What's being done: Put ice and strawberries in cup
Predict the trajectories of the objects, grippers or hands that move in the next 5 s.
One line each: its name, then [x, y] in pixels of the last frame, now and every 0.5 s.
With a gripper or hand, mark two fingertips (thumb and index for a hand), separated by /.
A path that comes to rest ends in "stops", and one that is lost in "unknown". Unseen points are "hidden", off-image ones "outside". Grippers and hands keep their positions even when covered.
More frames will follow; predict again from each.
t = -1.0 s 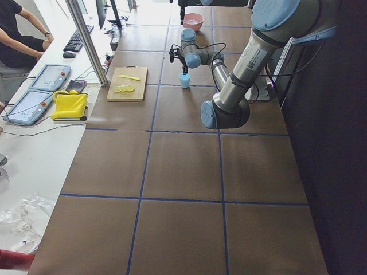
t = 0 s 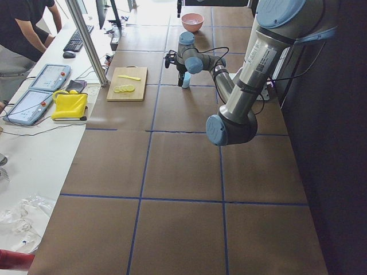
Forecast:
right gripper (near arm): [179, 87]/[181, 85] [174, 100]/[175, 98] [162, 140]/[165, 139] [150, 183]/[155, 182] [152, 193]/[157, 193] [156, 202]/[160, 202] [159, 204]/[163, 204] [162, 204]/[165, 204] [164, 207]/[167, 207] stops
left gripper (far arm): [178, 18]/[179, 17] [177, 13]/[178, 12] [178, 10]/[180, 10] [181, 8]/[182, 8] outside outside outside outside outside outside outside
human hand on the left: [53, 38]/[52, 42] [43, 33]/[41, 38] [43, 21]/[42, 27] [44, 9]/[43, 15] outside outside outside outside outside outside outside
human hand on the right: [57, 33]/[59, 34] [41, 22]/[42, 26] outside outside outside outside outside outside outside outside outside

